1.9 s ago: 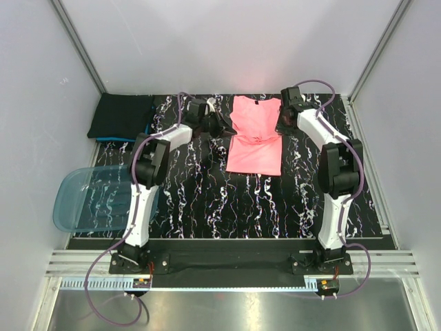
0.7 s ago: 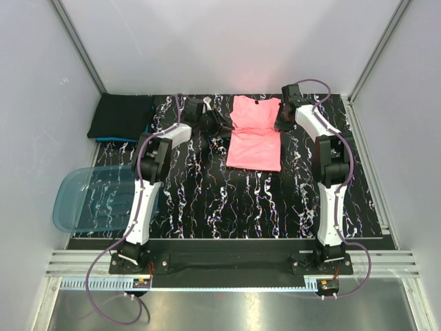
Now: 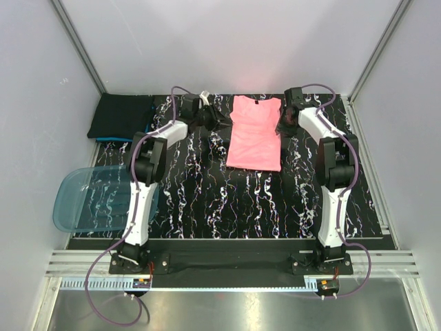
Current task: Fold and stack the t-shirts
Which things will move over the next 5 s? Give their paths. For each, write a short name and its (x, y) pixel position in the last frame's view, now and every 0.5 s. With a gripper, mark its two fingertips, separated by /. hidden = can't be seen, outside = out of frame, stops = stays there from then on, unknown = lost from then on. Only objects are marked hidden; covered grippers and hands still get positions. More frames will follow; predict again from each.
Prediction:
pink t-shirt: (255, 134) (255, 134) (255, 135) (256, 138) (256, 138) (256, 139) (253, 150) (250, 162) (247, 169) (247, 162) (246, 155)
robot's left gripper: (230, 125)/(232, 124) (230, 145)/(232, 143) (230, 167)/(232, 166) (223, 171)/(226, 169) (223, 168)/(229, 166) (223, 168)/(230, 166) (227, 168)/(231, 167) (226, 183)/(226, 183) (218, 203)/(218, 203) (217, 183)/(217, 183) (214, 140)/(214, 140)
robot's right gripper: (278, 134)/(283, 136) (273, 140)/(274, 141) (273, 167)/(274, 168) (273, 170)/(276, 171) (275, 173)/(280, 175) (276, 173)/(284, 176) (279, 173)/(287, 177) (283, 186)/(283, 186) (280, 201)/(280, 201) (283, 183)/(283, 183) (277, 143)/(277, 143)

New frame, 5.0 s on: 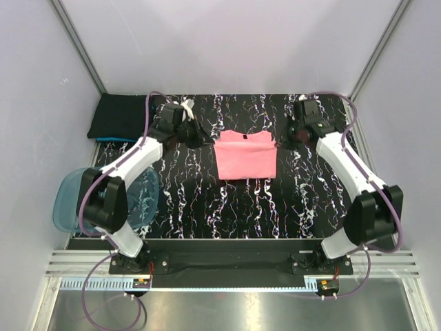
pink t-shirt: (246, 156) (247, 149) (245, 144) (243, 144) (243, 145) (243, 145) (243, 145) (243, 145) (243, 145) (238, 145) (217, 139)
robot's left gripper: (214, 142)/(214, 142) (219, 124)/(219, 124) (218, 120)/(218, 120) (213, 118)/(216, 117) (220, 134)/(222, 133) (217, 151)/(221, 149) (210, 138)/(219, 134) (215, 144)/(224, 141) (220, 148)/(228, 145) (219, 146)/(219, 146) (198, 138)/(198, 138)
robot's right gripper: (277, 145)/(277, 145) (280, 129)/(280, 129) (273, 128)/(273, 128) (270, 123)/(274, 125) (264, 144)/(267, 145) (262, 148)/(268, 150) (260, 142)/(273, 149) stops

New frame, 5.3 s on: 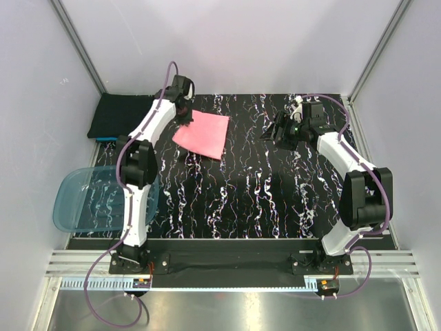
pink t-shirt: (203, 134) (167, 122) (144, 116) (130, 113) (130, 116) stops
robot's left gripper: (186, 125)/(186, 125) (154, 112)/(154, 112) (131, 102)/(131, 102) (103, 99)/(103, 99) (92, 110)/(105, 110) (105, 110)/(120, 107) (105, 124)/(121, 119) (110, 124)/(126, 117) (168, 121)/(188, 120) (193, 142)/(209, 150) (194, 142)/(209, 149)
robot's right gripper: (261, 138)/(274, 145) (261, 137)/(274, 143) (263, 135)/(276, 142) (264, 133)/(277, 140) (265, 133)/(278, 140) (265, 132)/(278, 140) (265, 132)/(279, 139) (265, 132)/(279, 140) (271, 129)/(287, 137) (283, 134)/(300, 140) (282, 136)/(300, 143)

